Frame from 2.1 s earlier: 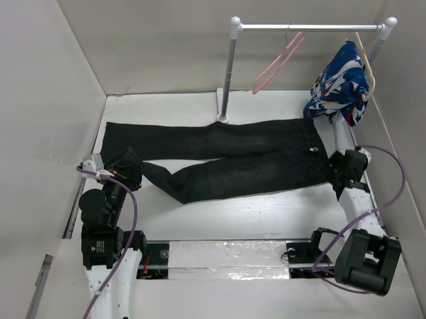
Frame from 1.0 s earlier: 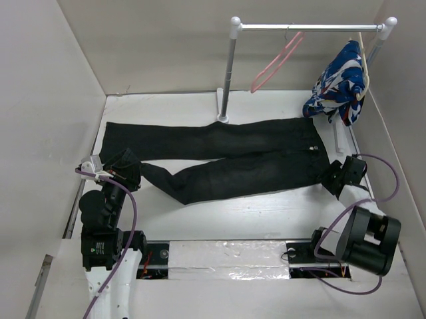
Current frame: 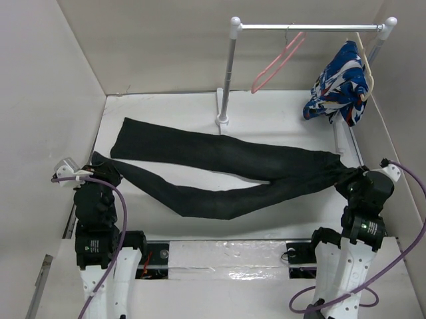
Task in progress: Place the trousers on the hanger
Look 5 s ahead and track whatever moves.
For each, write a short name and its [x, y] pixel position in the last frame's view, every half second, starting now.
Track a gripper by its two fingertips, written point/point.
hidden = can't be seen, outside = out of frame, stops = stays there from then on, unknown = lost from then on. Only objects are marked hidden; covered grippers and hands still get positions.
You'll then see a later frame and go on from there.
black trousers: [223, 169] [224, 166] [220, 158] [222, 155] [226, 146] [226, 146] [226, 146] [226, 146] [227, 150] [226, 160] [219, 169]
robot's left gripper: [109, 160]/[110, 159] [112, 163]/[113, 161] [97, 156]/[98, 154] [103, 139]/[104, 138] [114, 120]/[115, 119] [110, 131]/[122, 120] [113, 146]/[127, 132] [127, 165]/[139, 150] [131, 151]/[132, 150] [119, 173]/[120, 172] [124, 153]/[132, 142]
robot's right gripper: [342, 174]/[342, 174] [340, 166]/[340, 167] [337, 160]/[337, 160] [330, 149]/[330, 149] [327, 136]/[327, 136] [321, 125]/[334, 139] [314, 167]/[327, 182] [315, 159]/[323, 171] [316, 167]/[316, 167] [320, 177]/[320, 177] [322, 175]/[333, 190]

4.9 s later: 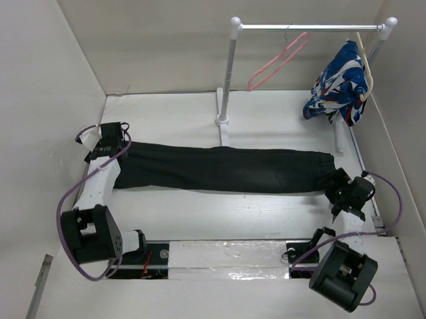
black trousers: [222, 169] [212, 169] [213, 167] [218, 167] [225, 166] [222, 167] [203, 170] [189, 175] [184, 178] stops
robot's left gripper: [108, 166]/[119, 151] [186, 151]/[190, 149] [194, 183]/[196, 183] [218, 187]/[220, 187] [248, 191]/[249, 191] [246, 188]/[252, 188] [168, 154]/[174, 152] [135, 159]/[143, 155] [174, 163]/[186, 159] [184, 168]/[195, 163] [195, 161]/[200, 159]
robot's right gripper: [318, 177]/[330, 192] [322, 177]/[322, 177] [316, 151]/[318, 151] [316, 140]/[318, 140] [312, 124]/[314, 124] [257, 134]/[259, 133] [208, 122]/[210, 121] [128, 170]/[144, 158] [207, 171]/[207, 171] [242, 188]/[242, 188] [251, 149]/[264, 148]

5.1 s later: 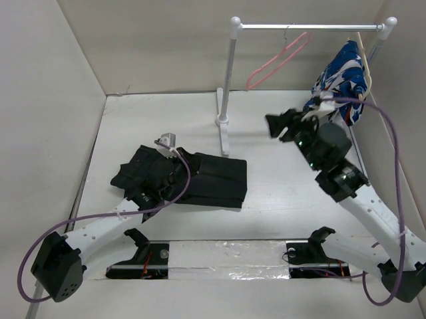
pink hanger: [278, 60] [278, 60] [278, 60] [271, 39] [267, 43] [264, 52] [263, 57] [261, 74] [260, 107] [249, 140] [245, 146]
robot's left gripper: [201, 156]/[202, 155] [201, 157]/[206, 157] [202, 158]/[207, 158] [202, 158]/[208, 159] [202, 159]/[208, 159] [203, 159]/[208, 160] [202, 159]/[209, 160] [201, 159]/[210, 159] [207, 159]/[218, 160] [241, 168]/[254, 171] [246, 166]/[255, 166]
robot's right gripper: [266, 114]/[279, 114] [260, 66]/[276, 71] [250, 68]/[258, 73] [253, 75]/[254, 76] [261, 80]/[262, 80] [264, 85]/[265, 86] [265, 92]/[264, 92] [263, 107]/[263, 108] [263, 142]/[263, 142] [253, 167]/[254, 167] [244, 177]/[245, 177]

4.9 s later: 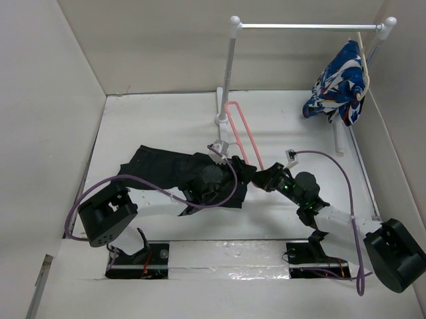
black trousers: [183, 177] [183, 177] [183, 177] [183, 177] [182, 177] [186, 177] [206, 177] [220, 177] [224, 177] [225, 178] [220, 182]
pink hanger: [244, 145] [248, 148] [251, 160] [250, 169] [248, 174] [246, 174] [240, 175] [233, 175] [228, 174] [224, 173] [222, 173]
robot's left gripper: [244, 166]/[255, 167] [248, 169]/[250, 169] [246, 180]/[248, 180] [247, 190]/[248, 190] [244, 189]/[246, 189] [241, 187]/[243, 187] [235, 185]/[237, 185] [224, 189]/[226, 188] [222, 186]/[223, 186] [219, 185]/[221, 184] [218, 181]/[220, 181]
robot's right gripper: [247, 173]/[247, 174] [243, 180]/[244, 180] [252, 183]/[258, 183] [255, 186]/[255, 186] [242, 179]/[246, 180] [244, 178]/[244, 178] [267, 168]/[267, 168] [288, 170]/[288, 170] [291, 170]/[291, 170] [288, 174]/[291, 175] [254, 172]/[264, 171]

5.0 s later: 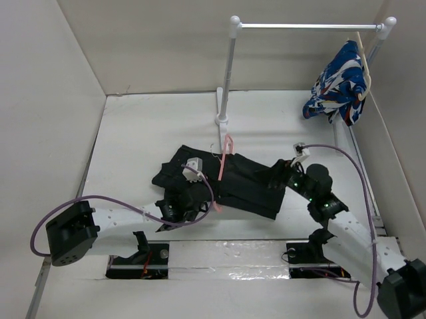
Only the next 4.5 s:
black trousers: [220, 182] [221, 188] [220, 183] [217, 166] [246, 131] [263, 98] [266, 98] [269, 92] [272, 86] [274, 81]
pink hanger: [222, 173] [225, 176] [224, 169] [218, 150] [244, 110] [260, 74] [262, 71] [267, 66] [272, 60] [273, 55]
robot's left gripper: [218, 181]/[220, 181] [222, 186]/[224, 186] [220, 186]/[222, 186] [203, 165]/[214, 167] [182, 162]/[196, 162] [184, 165]/[198, 166] stops
robot's right gripper: [253, 172]/[264, 171] [221, 176]/[226, 177] [214, 178]/[215, 178] [212, 158]/[212, 159] [234, 119]/[234, 120] [255, 70]/[255, 71] [257, 78]/[257, 79] [266, 57]/[266, 58] [269, 58]/[269, 59] [271, 56]/[271, 70]

